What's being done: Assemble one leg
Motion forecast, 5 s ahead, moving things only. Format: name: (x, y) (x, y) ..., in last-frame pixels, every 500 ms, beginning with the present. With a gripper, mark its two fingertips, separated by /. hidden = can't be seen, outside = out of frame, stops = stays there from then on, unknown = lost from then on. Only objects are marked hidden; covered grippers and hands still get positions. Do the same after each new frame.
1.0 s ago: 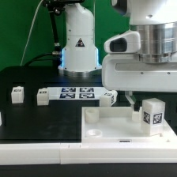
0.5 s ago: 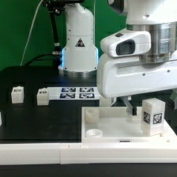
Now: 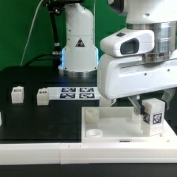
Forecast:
gripper: (139, 115)/(164, 109) (144, 113)/(159, 112) (145, 112)/(159, 114) (148, 111)/(159, 115) (138, 109)/(171, 114) (135, 113)/(170, 111) (138, 115)/(167, 108) (143, 114)/(162, 110) (145, 112)/(161, 113) (145, 110)/(156, 115) (143, 108)/(160, 118)

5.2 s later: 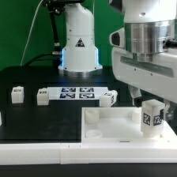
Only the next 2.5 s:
white table leg with markers: (153, 119) (153, 119) (153, 119) (153, 119) (150, 119) (143, 119)
white square tabletop: (126, 127) (126, 127) (126, 127) (126, 127) (123, 126) (115, 124)
gripper: (140, 108)/(165, 118) (137, 110)/(172, 114) (140, 113)/(174, 111) (142, 114)/(167, 110) (143, 113)/(158, 113) (131, 111)/(145, 115)

